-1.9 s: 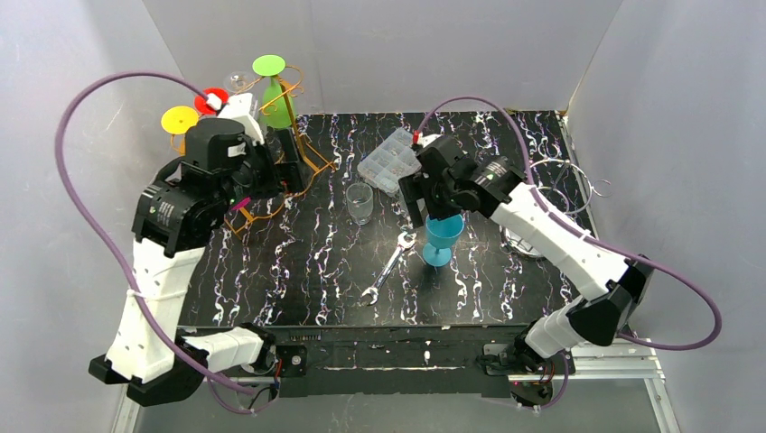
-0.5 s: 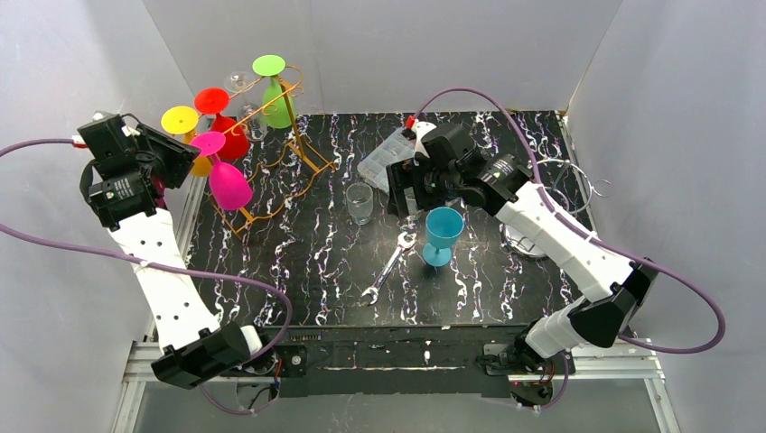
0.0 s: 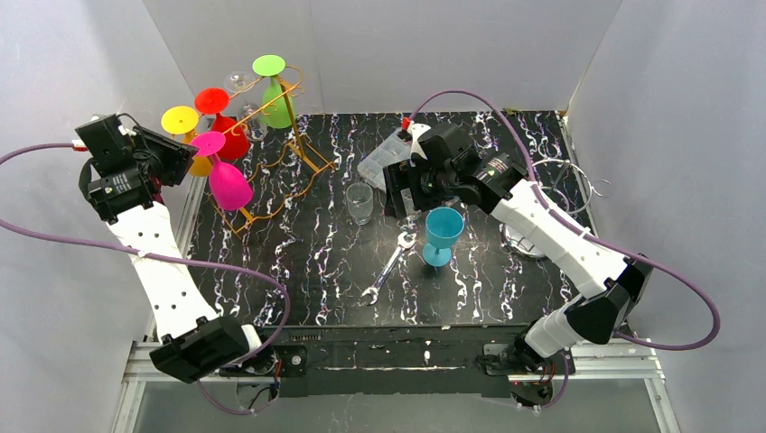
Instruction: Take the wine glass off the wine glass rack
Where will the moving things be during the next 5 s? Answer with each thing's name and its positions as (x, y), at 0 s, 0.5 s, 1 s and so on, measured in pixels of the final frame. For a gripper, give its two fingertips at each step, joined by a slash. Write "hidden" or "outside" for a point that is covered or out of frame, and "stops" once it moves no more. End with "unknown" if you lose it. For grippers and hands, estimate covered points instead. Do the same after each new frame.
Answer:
pink wine glass: (224, 173) (224, 173) (222, 174) (215, 176) (212, 178) (214, 176) (215, 175) (243, 179) (287, 182) (334, 135) (356, 100)
robot's left gripper: (189, 157)/(192, 149) (190, 155)/(192, 149) (194, 151)/(195, 149) (195, 147)/(195, 147) (194, 149)/(194, 149) (194, 146)/(194, 146) (196, 147)/(196, 147) (222, 156)/(222, 156) (286, 143)/(286, 143) (307, 89)/(307, 89) (324, 68)/(324, 68)
robot's right gripper: (386, 211)/(418, 200) (386, 209)/(418, 197) (388, 209)/(420, 199) (388, 210)/(420, 199) (387, 210)/(419, 199) (388, 210)/(420, 199) (388, 211)/(420, 200) (388, 210)/(420, 199) (381, 194)/(413, 186) (385, 136)/(404, 144) (386, 119)/(396, 130)

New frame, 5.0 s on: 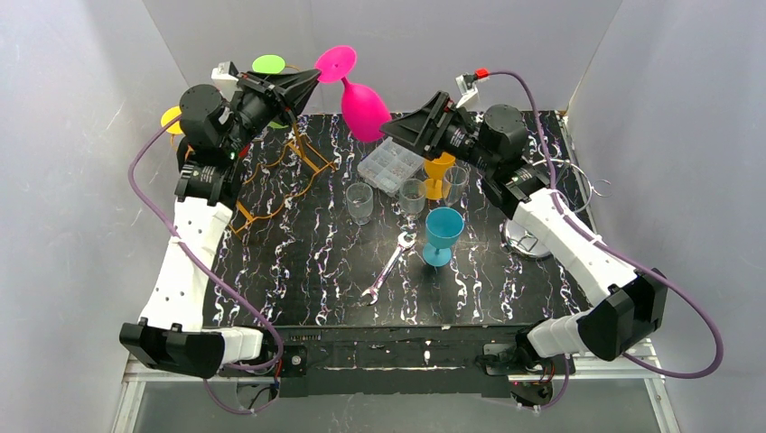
pink wine glass: (357, 99) (369, 88) (379, 80) (390, 92) (392, 150) (392, 199) (386, 221) (382, 226) (381, 227) stops
robot's left gripper: (318, 71)/(318, 71) (324, 61)/(324, 61) (329, 57)/(329, 57) (343, 88)/(336, 75) (335, 150)/(338, 119) (296, 170)/(322, 152) (277, 175)/(310, 160) (248, 170)/(285, 156) (245, 170)/(283, 156) (243, 170)/(281, 156) (220, 158)/(263, 142)
robot's right gripper: (382, 125)/(395, 136) (394, 113)/(399, 123) (404, 101)/(404, 103) (413, 103)/(413, 103) (418, 113)/(418, 113) (390, 171)/(390, 171) (380, 220)/(380, 220) (373, 231)/(373, 231) (370, 232)/(372, 231) (362, 230)/(377, 222) (358, 218)/(387, 203)

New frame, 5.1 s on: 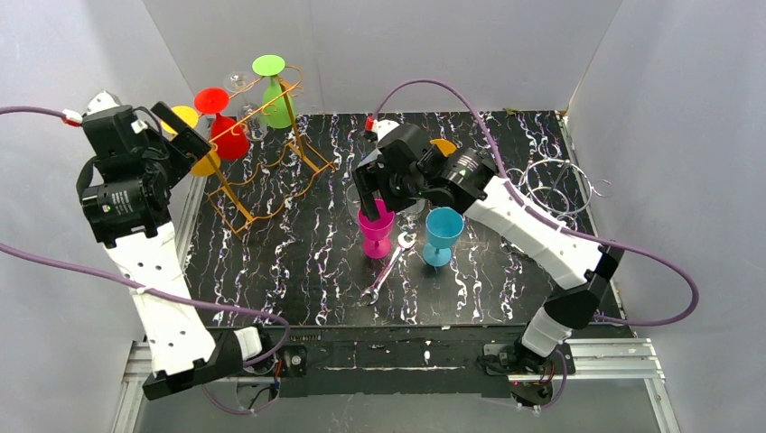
yellow-orange wine glass: (194, 145) (194, 145) (194, 145) (194, 145) (195, 145) (196, 145) (200, 148) (204, 154) (210, 160) (216, 166) (223, 165)
red wine glass: (225, 127) (225, 127) (225, 127) (225, 127) (226, 127) (227, 127) (229, 129) (232, 133) (236, 137) (240, 141) (244, 140)
robot's left gripper: (164, 170)/(199, 141) (171, 160)/(177, 150) (173, 152)/(176, 147) (174, 154)/(178, 149) (179, 151)/(180, 149) (184, 149)/(184, 149) (191, 154)/(191, 153) (200, 161)/(200, 161) (215, 166)/(215, 165) (219, 169)/(219, 169) (224, 170)/(223, 169)
robot's right gripper: (363, 211)/(396, 195) (382, 206)/(416, 191) (385, 209)/(418, 194) (388, 208)/(420, 193) (389, 206)/(421, 192) (389, 205)/(421, 191) (386, 203)/(418, 190) (368, 190)/(400, 179) (339, 170)/(369, 166) (303, 176)/(333, 169) (306, 173)/(336, 166)

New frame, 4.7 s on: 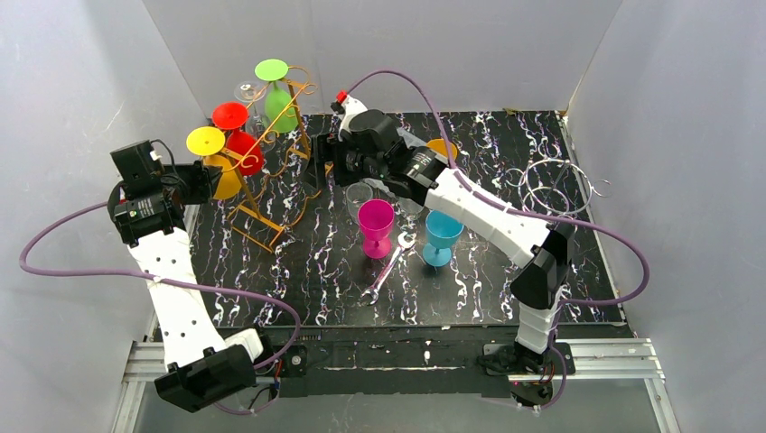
yellow-orange wine glass: (217, 166) (227, 165) (236, 163) (250, 154) (263, 145) (269, 145) (268, 152) (266, 158) stops
gold wire wine glass rack: (274, 164) (280, 161) (287, 159) (297, 150) (305, 141) (308, 140) (307, 145) stops
red wine glass: (241, 141) (247, 139) (253, 137) (264, 127) (275, 119) (280, 117) (279, 123) (277, 131) stops
clear wine glass: (257, 118) (261, 116) (266, 113) (273, 104) (281, 96) (284, 94) (282, 100) (282, 107) stops
green wine glass: (278, 100) (280, 97) (282, 94) (287, 85) (291, 77) (294, 75) (292, 81) (292, 86) stops
robot's left gripper: (219, 169)/(219, 169) (224, 169)/(224, 169) (243, 162)/(243, 161) (264, 148)/(264, 147) (282, 136)/(282, 136) (292, 135)/(292, 135) (287, 145)/(286, 144) (287, 156)/(286, 153) (284, 177)/(286, 151) (236, 153)/(257, 130) (225, 141)/(240, 128)
robot's right gripper: (303, 176)/(333, 169) (306, 173)/(336, 166) (311, 174)/(342, 168) (318, 172)/(350, 166) (323, 172)/(355, 165) (325, 173)/(357, 166) (323, 179)/(356, 171) (321, 183)/(355, 175) (323, 183)/(358, 175) (338, 185)/(375, 173) (366, 213)/(400, 197)

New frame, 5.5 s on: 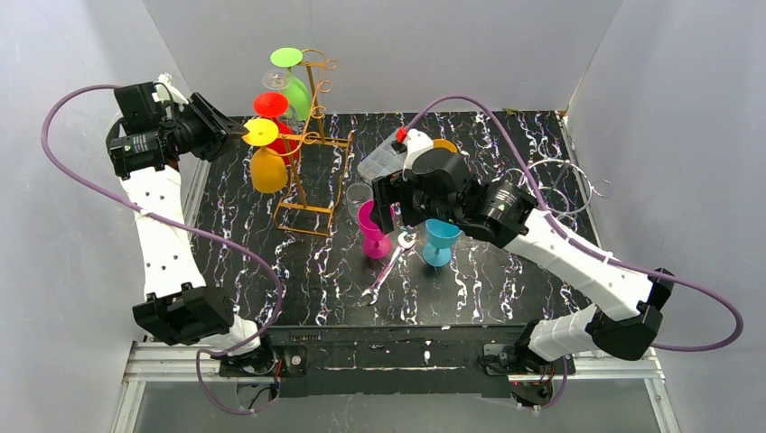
yellow-orange wine glass: (267, 159) (267, 159) (265, 159) (249, 158) (235, 157) (222, 156) (226, 123) (313, 84) (358, 70) (374, 63) (387, 62)
robot's left gripper: (238, 138)/(246, 130) (243, 135)/(247, 130) (245, 132)/(246, 131) (241, 127)/(241, 127) (235, 124)/(235, 124) (227, 123)/(227, 123) (203, 122)/(203, 122) (228, 64)/(228, 64) (330, 32)/(330, 32) (340, 14)/(340, 14) (336, 21)/(336, 21)
robot's right gripper: (371, 216)/(405, 201) (375, 215)/(409, 200) (375, 215)/(410, 200) (376, 214)/(411, 199) (376, 214)/(411, 199) (376, 214)/(411, 199) (376, 214)/(411, 199) (366, 183)/(399, 171) (401, 100)/(412, 107) (406, 96)/(409, 105) (413, 83)/(411, 89)

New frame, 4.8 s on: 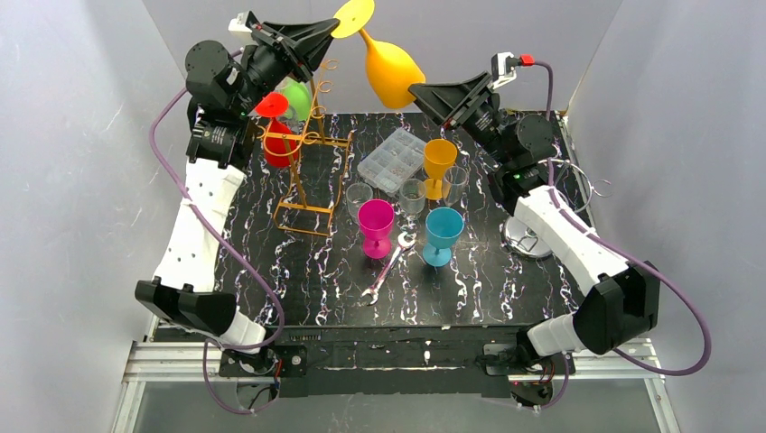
yellow-orange wine glass: (383, 60) (394, 66) (416, 75) (417, 120) (391, 203) (392, 255) (420, 271) (416, 270) stops
robot's left gripper: (336, 21)/(336, 21) (337, 33)/(337, 33) (351, 82)/(347, 46) (302, 115)/(327, 95) (256, 123)/(294, 110) (247, 130)/(287, 118) (246, 131)/(287, 119) (251, 131)/(291, 119) (245, 126)/(285, 113) (225, 101)/(248, 87) (245, 107)/(253, 99)
robot's right gripper: (413, 84)/(411, 89) (418, 82)/(417, 82) (429, 87)/(429, 87) (436, 107)/(436, 107) (368, 229)/(368, 229) (403, 269)/(403, 269) (407, 275)/(407, 275) (404, 277)/(409, 274) (387, 267)/(412, 250) (395, 219)/(430, 207) (392, 182)/(426, 177)

